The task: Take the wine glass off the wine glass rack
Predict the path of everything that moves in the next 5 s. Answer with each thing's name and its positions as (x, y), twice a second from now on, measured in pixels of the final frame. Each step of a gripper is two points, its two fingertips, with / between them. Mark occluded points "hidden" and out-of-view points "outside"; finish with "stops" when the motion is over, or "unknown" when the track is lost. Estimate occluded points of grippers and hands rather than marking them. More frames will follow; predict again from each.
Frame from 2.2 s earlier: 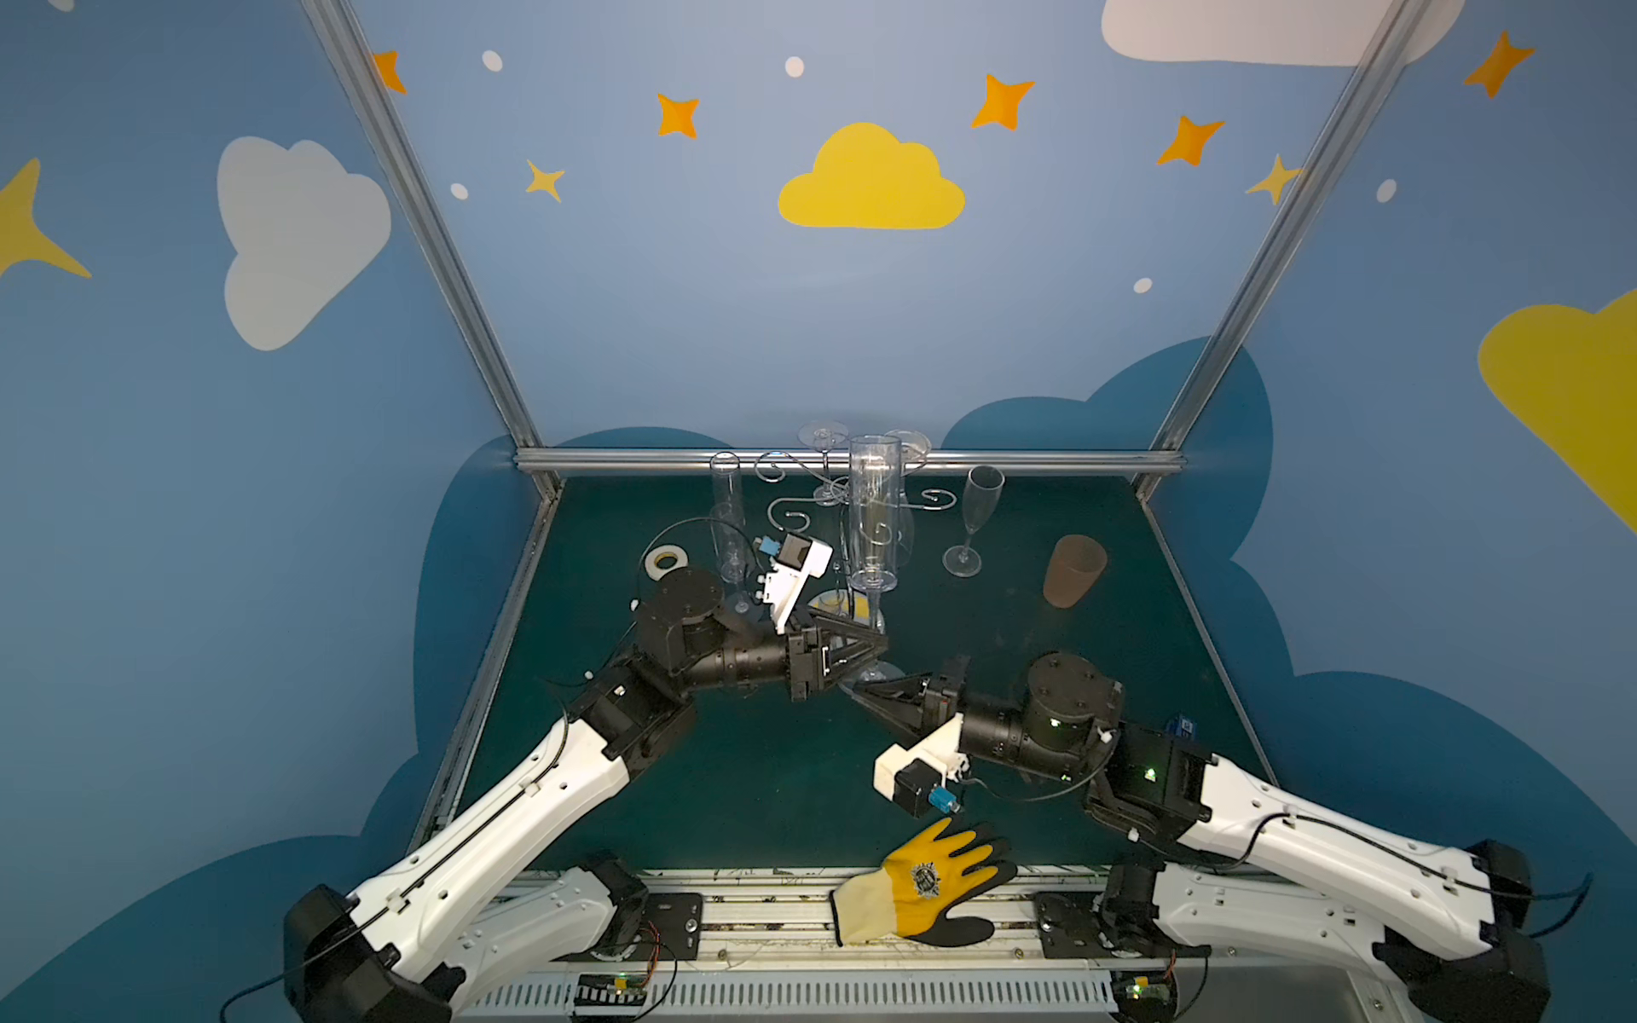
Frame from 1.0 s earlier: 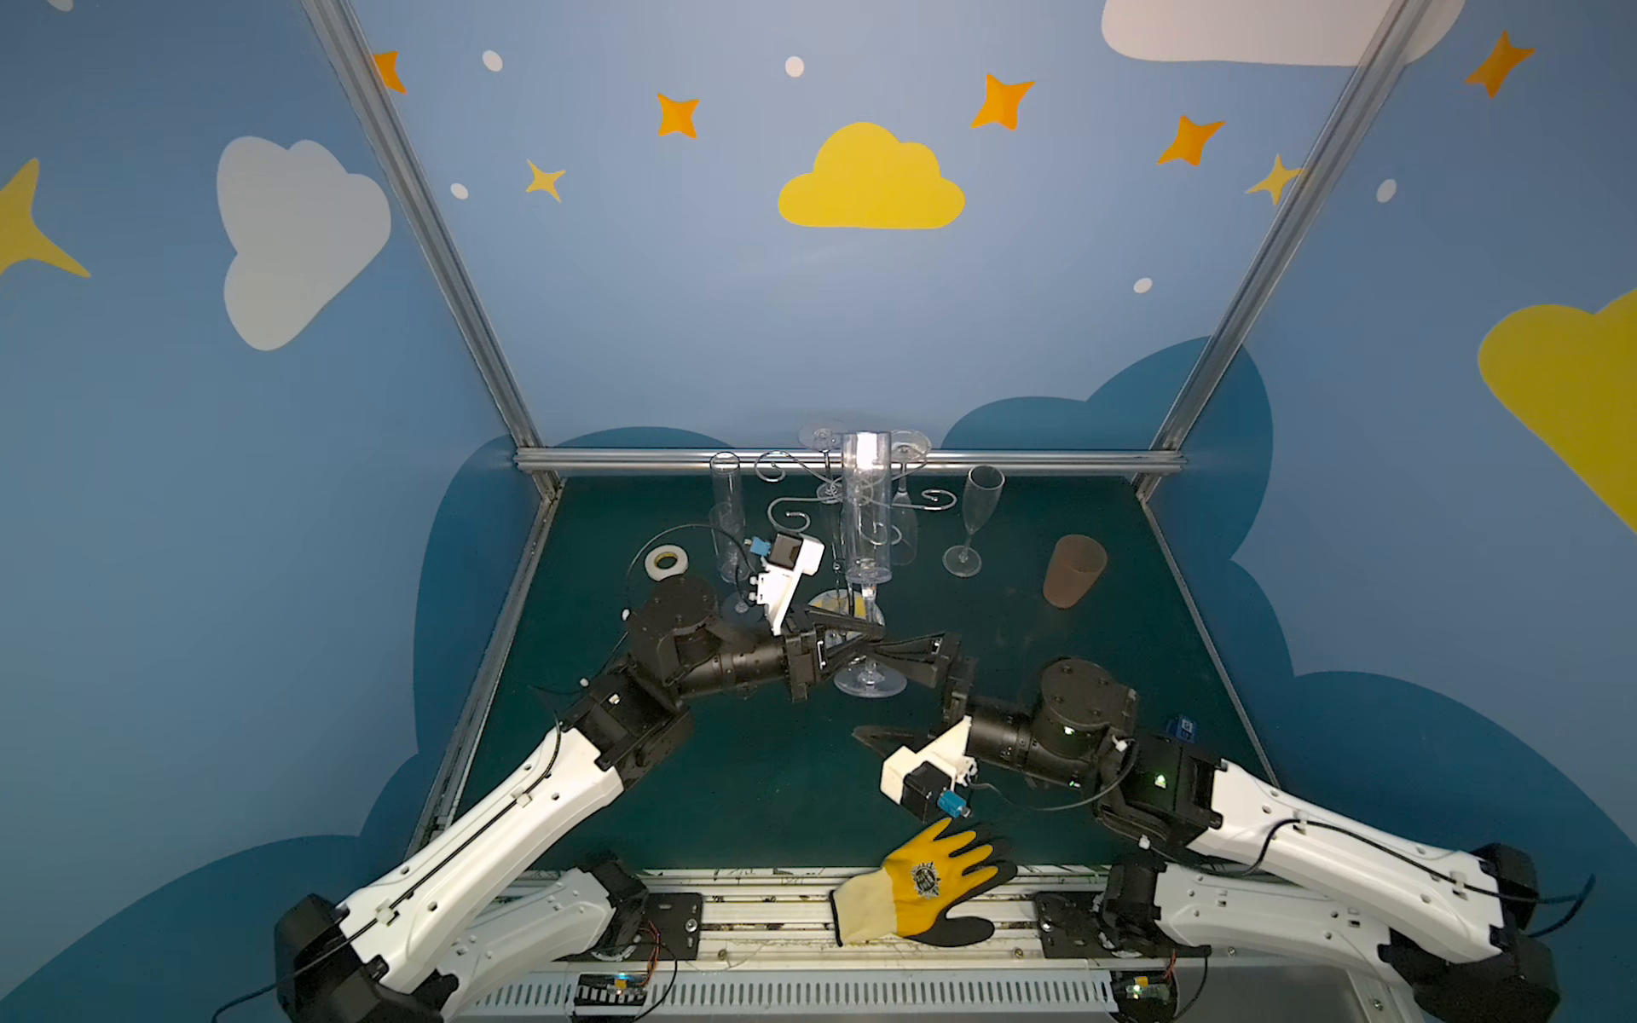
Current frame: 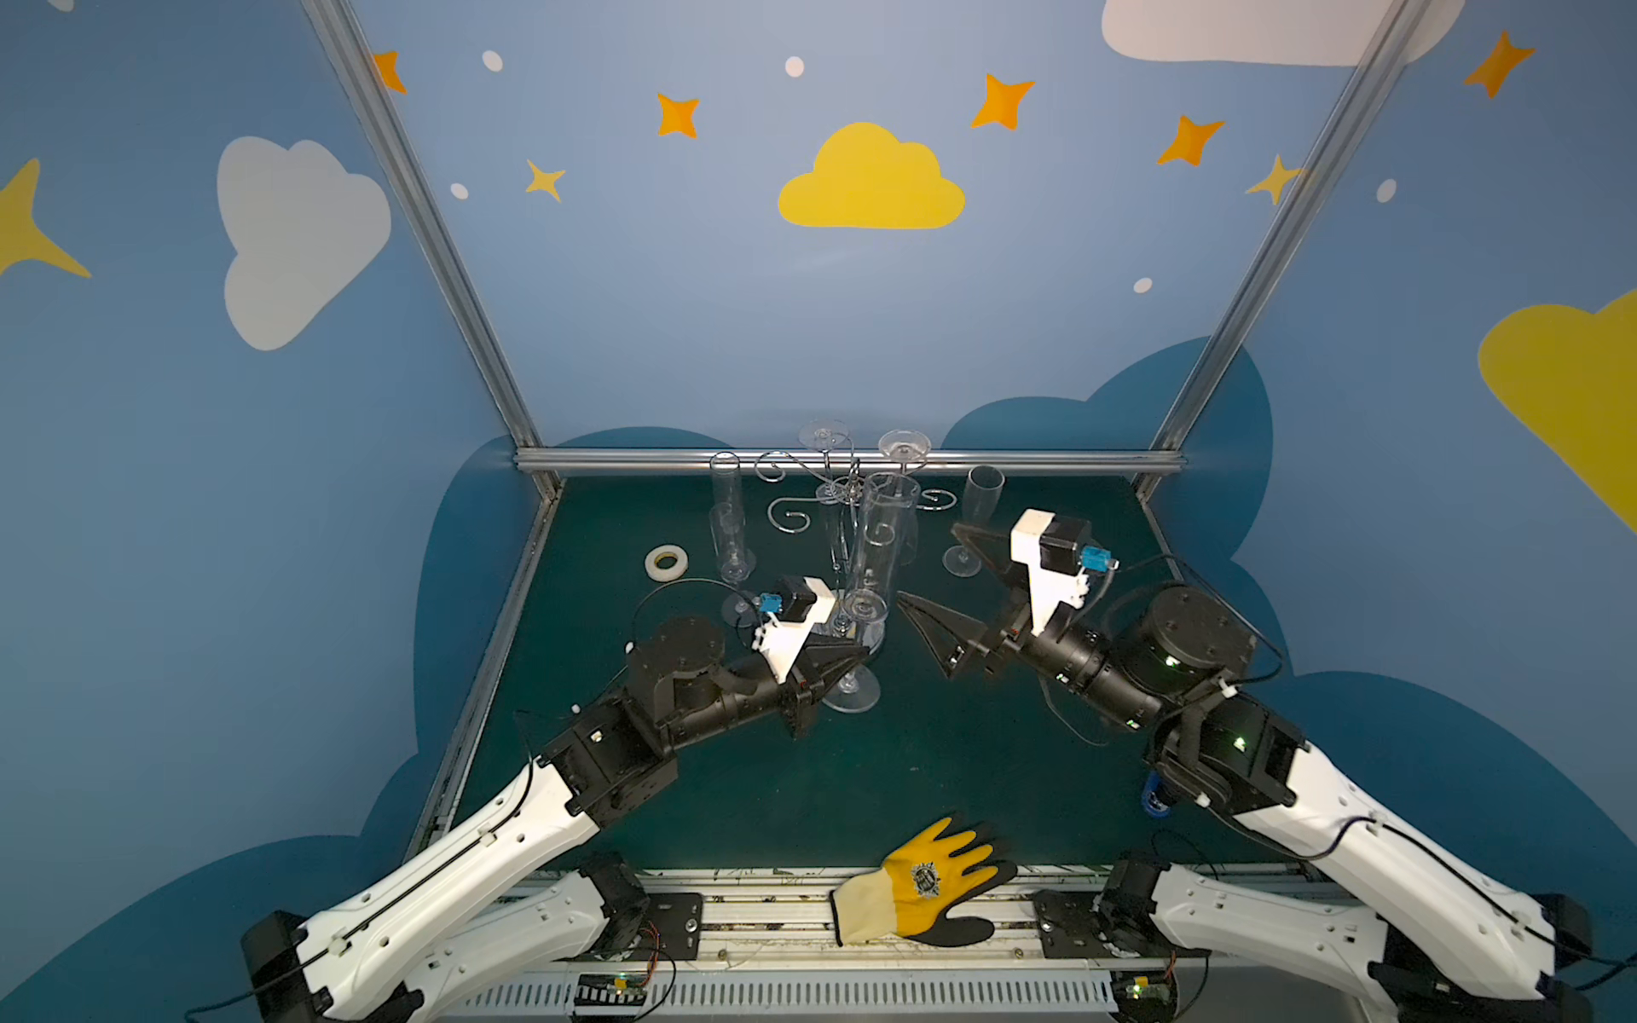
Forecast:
clear wine glass: (872, 583) (891, 599) (911, 615) (926, 625) (956, 634) (981, 623) (992, 592) (992, 567) (986, 560) stops
left gripper: (872, 652)/(864, 644) (878, 660)/(869, 651) (883, 667)/(873, 657) (887, 673)/(873, 660) (872, 677)/(840, 654) (850, 668)/(801, 643) (833, 648)/(776, 630) (829, 619)/(772, 606) (827, 610)/(770, 597) (818, 611)/(758, 600) (815, 613)/(753, 602)
right gripper: (895, 593)/(954, 524) (892, 589)/(936, 537) (889, 585)/(918, 550) (900, 588)/(924, 563) (933, 597)/(964, 572) (960, 583)/(995, 564) (973, 554)/(1008, 545) (969, 539)/(1008, 531) stops

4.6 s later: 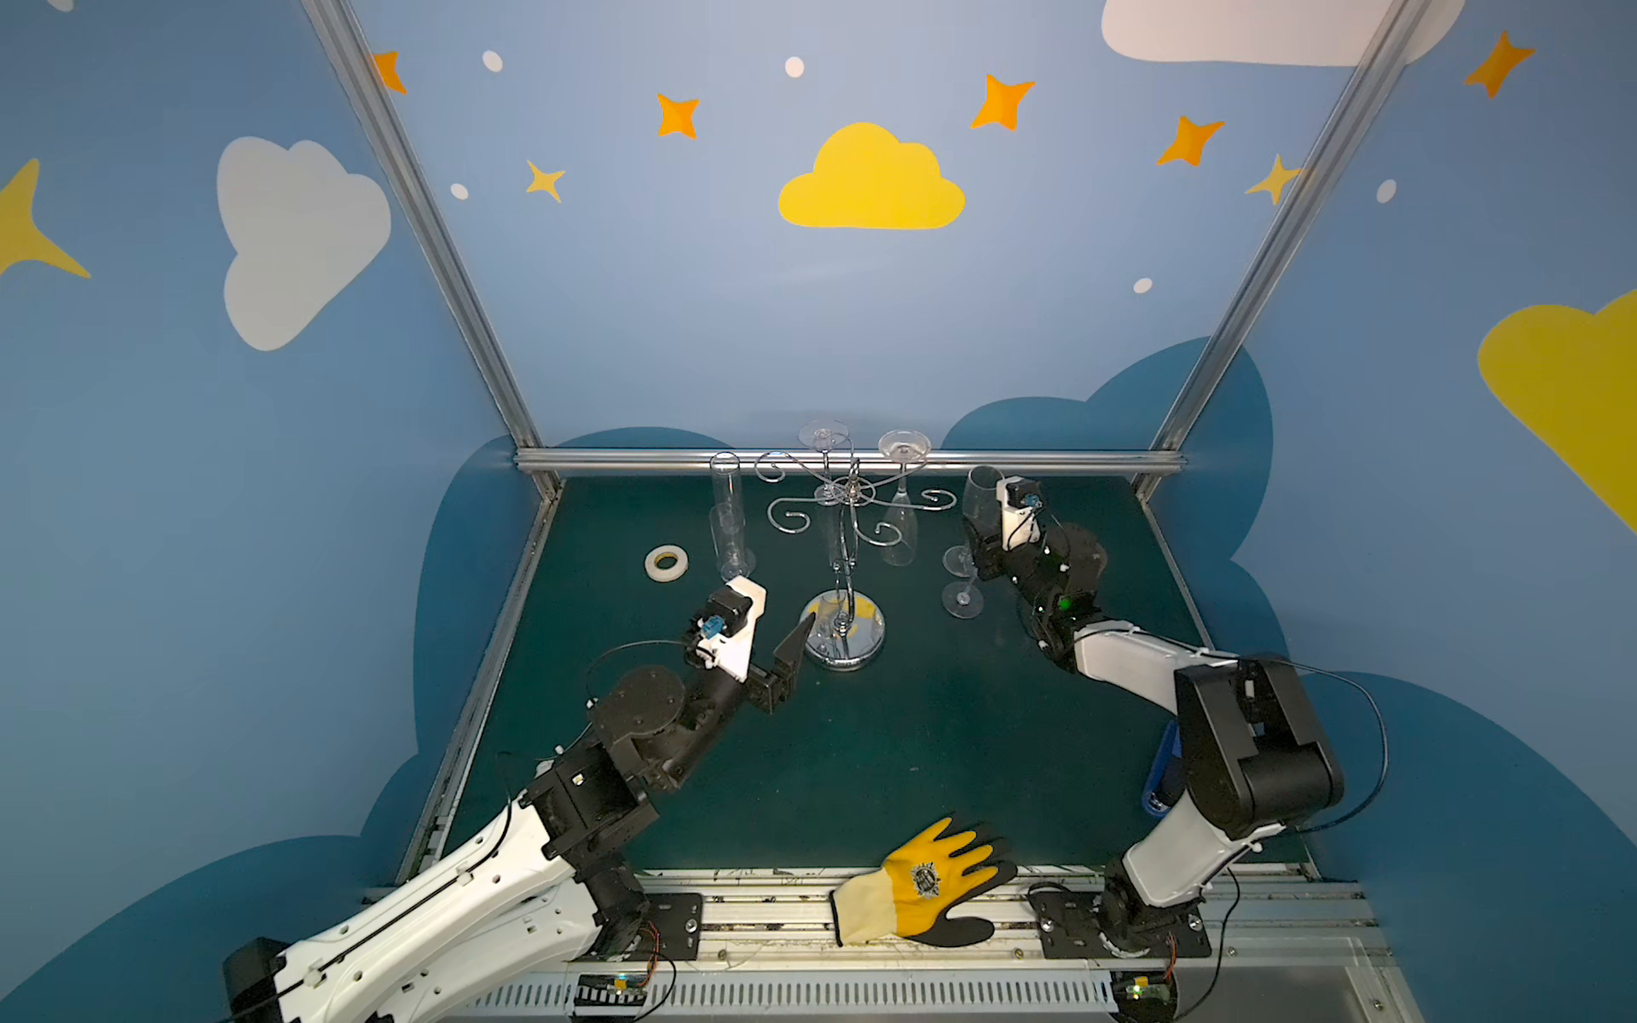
left gripper: (816, 611)/(754, 601) (815, 614)/(753, 603) (814, 617)/(751, 605) (814, 617)/(750, 604) (816, 597)/(752, 585) (800, 538)/(743, 533) (793, 568)/(770, 563) (772, 613)/(746, 614) (763, 646)/(723, 638) (760, 658)/(717, 648) (761, 661)/(718, 651)
right gripper: (967, 524)/(1005, 522) (964, 528)/(1006, 524) (961, 532)/(1007, 525) (960, 533)/(1009, 526) (968, 527)/(1016, 522) (996, 530)/(1039, 529) (1026, 532)/(1044, 545) (977, 470)/(984, 481) (932, 435)/(935, 443) (911, 432)/(914, 439) (908, 432)/(910, 439)

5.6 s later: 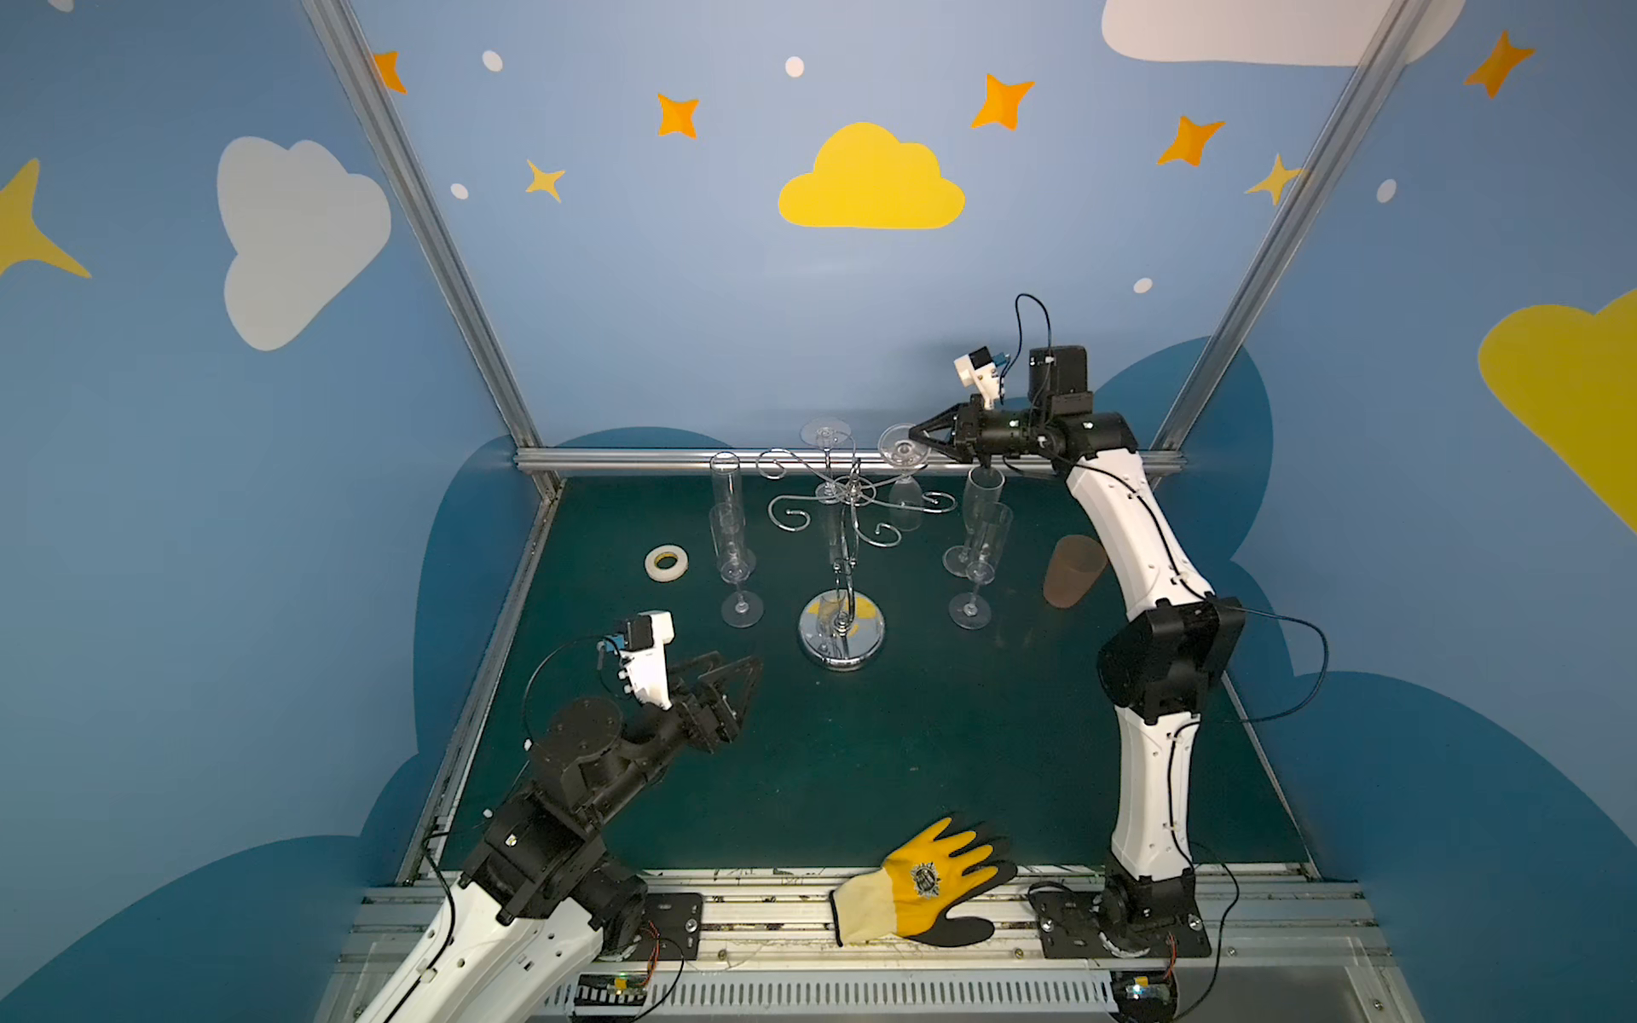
clear wine glass: (903, 478) (898, 478) (895, 465) (905, 466) (905, 483) (906, 481) (909, 482) (912, 483) (907, 490) (888, 483) (883, 448)
right gripper: (908, 432)/(908, 437) (903, 430)/(905, 435) (908, 409)/(908, 414) (918, 407)/(920, 413) (918, 425)/(918, 430) (919, 425)/(919, 430) (922, 425)/(923, 430) (925, 425)/(927, 430) (920, 431)/(921, 436) (899, 426)/(899, 431) (894, 398)/(894, 403)

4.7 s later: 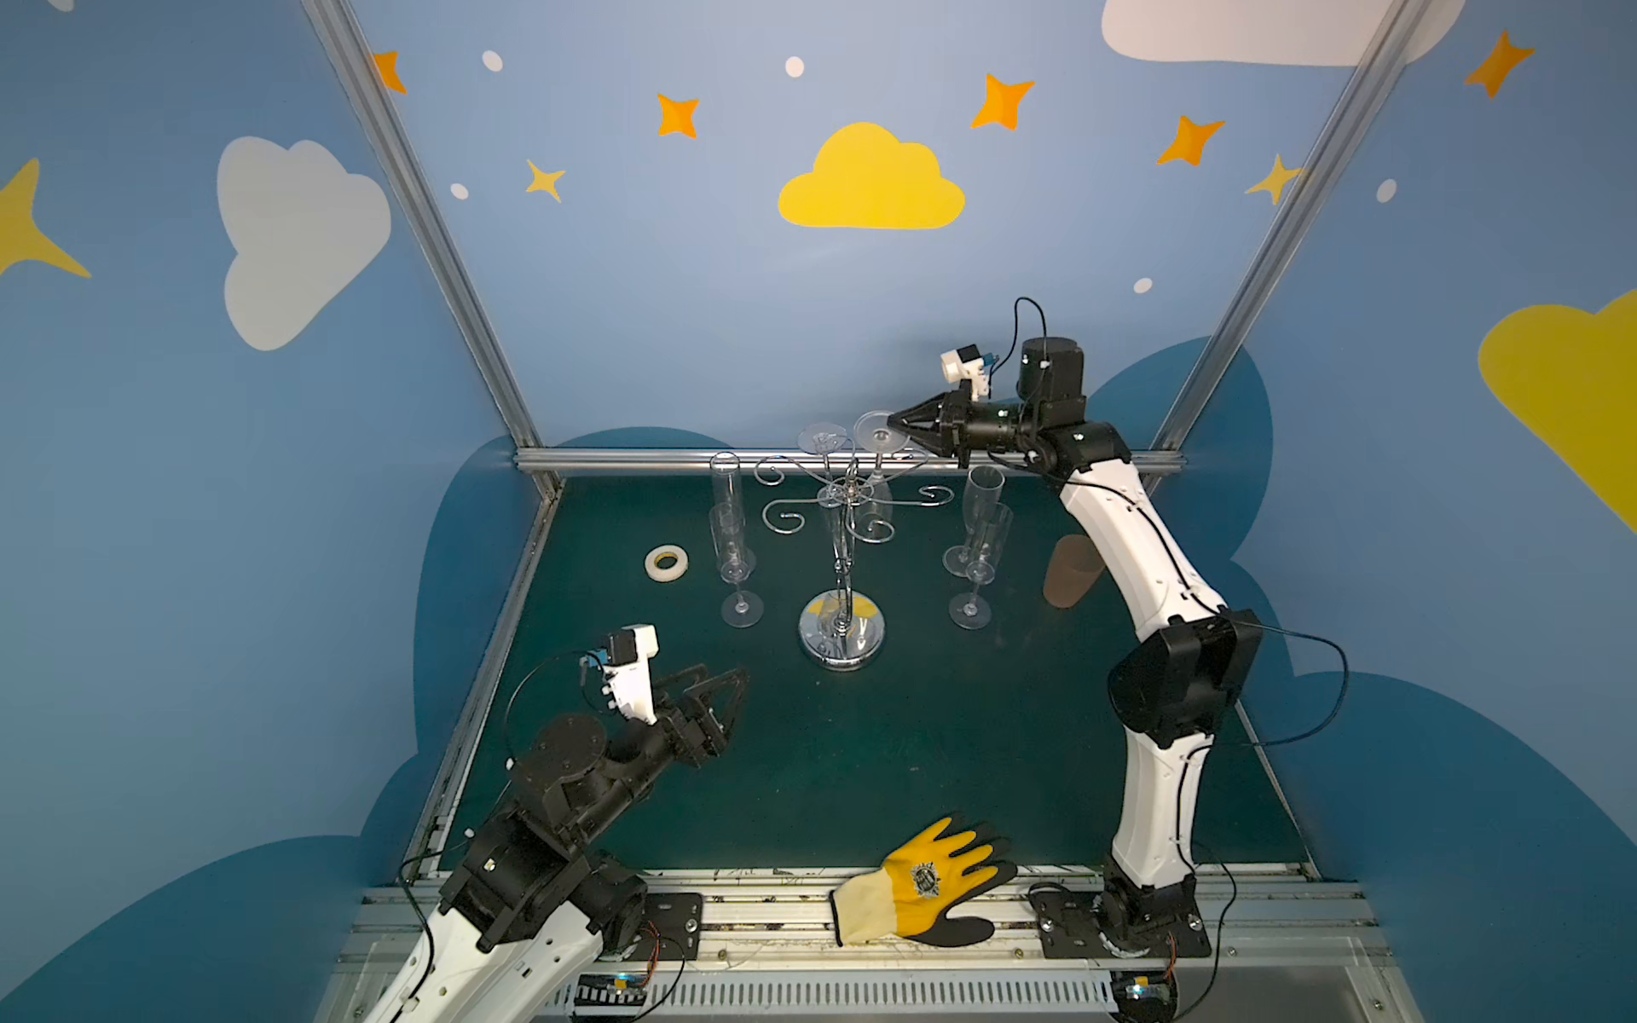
clear wine glass: (877, 476) (888, 430) (918, 391) (936, 381) (915, 471) (873, 538) (858, 548) (853, 552) (845, 556) (845, 571) (867, 593)
left gripper: (747, 673)/(706, 665) (744, 675)/(706, 665) (749, 662)/(706, 652) (774, 629)/(731, 608) (819, 600)/(782, 578) (861, 616)/(832, 591) (875, 623)/(857, 605) (871, 622)/(862, 614) (863, 623)/(857, 616) (855, 631)/(849, 624) (861, 641)/(852, 633)
right gripper: (888, 419)/(888, 425) (898, 384)/(898, 389) (916, 371)/(916, 376) (918, 429)/(921, 421) (891, 574)/(897, 566) (863, 658)/(868, 651) (847, 676)/(852, 669) (844, 686)/(856, 662) (844, 708)/(873, 642) (880, 666)/(936, 582) (895, 611)/(964, 539)

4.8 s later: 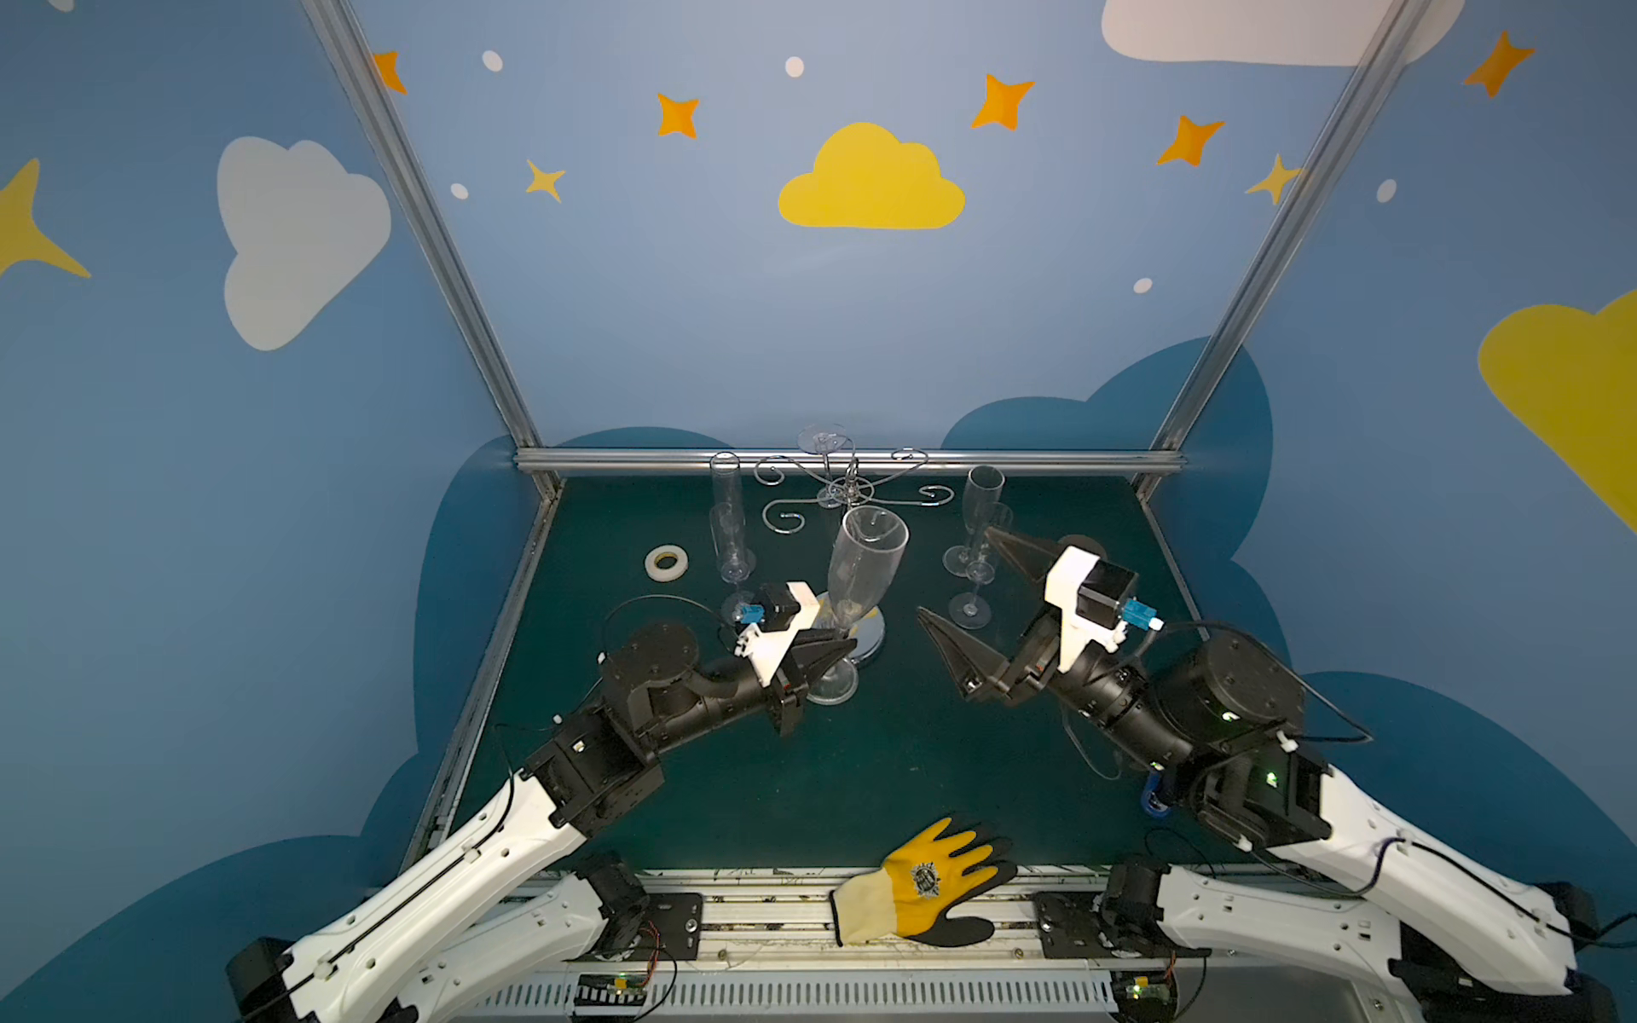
clear wine glass: (857, 591) (883, 596) (893, 604) (889, 616) (916, 637) (964, 637) (979, 629) (970, 620) stops
left gripper: (857, 642)/(849, 634) (867, 639)/(857, 632) (876, 646)/(865, 636) (875, 651)/(865, 639) (860, 664)/(820, 646) (836, 662)/(779, 639) (827, 656)/(765, 632) (828, 650)/(766, 627) (828, 643)/(767, 622) (821, 644)/(762, 624) (813, 639)/(754, 621)
right gripper: (916, 606)/(985, 529) (864, 619)/(934, 552) (864, 598)/(936, 559) (856, 608)/(920, 587) (889, 632)/(948, 614) (940, 620)/(991, 607) (956, 606)/(1002, 596) (946, 597)/(993, 588) stops

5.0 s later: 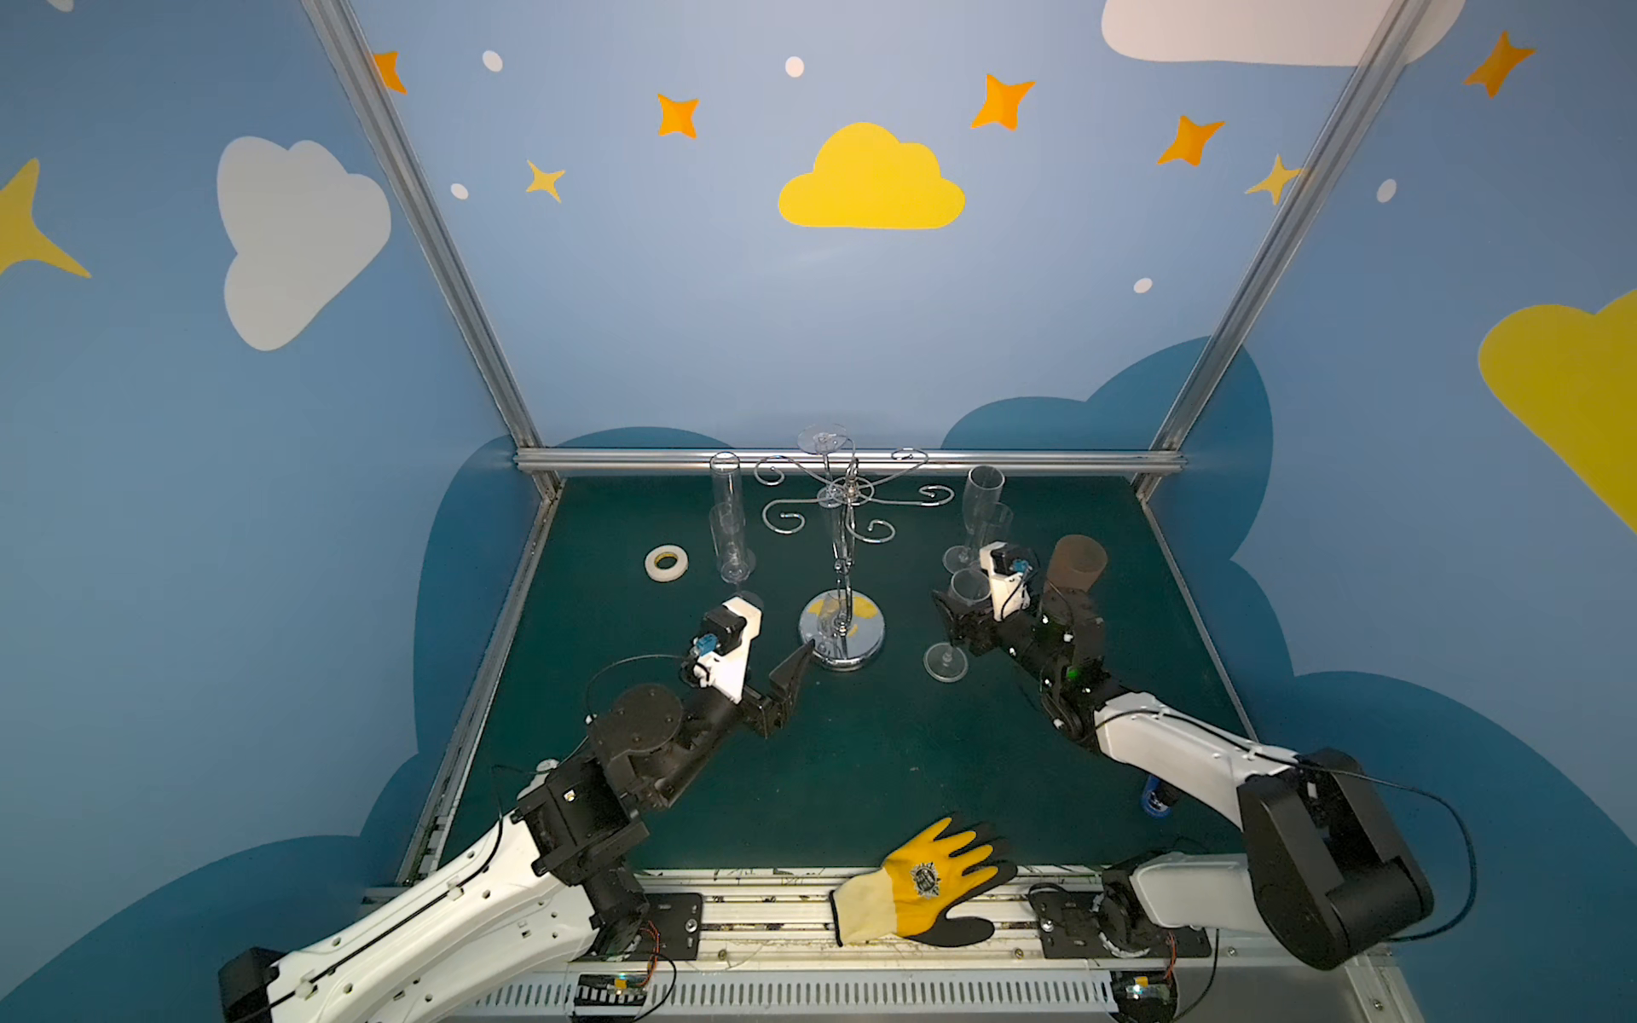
left gripper: (813, 639)/(754, 621) (788, 596)/(719, 583) (747, 430)/(714, 448) (774, 400)/(763, 400) (796, 409)/(793, 401) (810, 422)/(807, 416) (815, 422)/(813, 415) (818, 424)/(816, 419) stops
right gripper: (934, 593)/(992, 583) (964, 591)/(1021, 588) (995, 609)/(1008, 637) (1011, 631)/(1026, 662) (1015, 644)/(1030, 676) (1010, 649)/(1026, 679) (1005, 652)/(1023, 680) (1006, 653)/(1024, 681) (1011, 654)/(1028, 683) (1020, 654)/(1035, 684) (1026, 660)/(1041, 688)

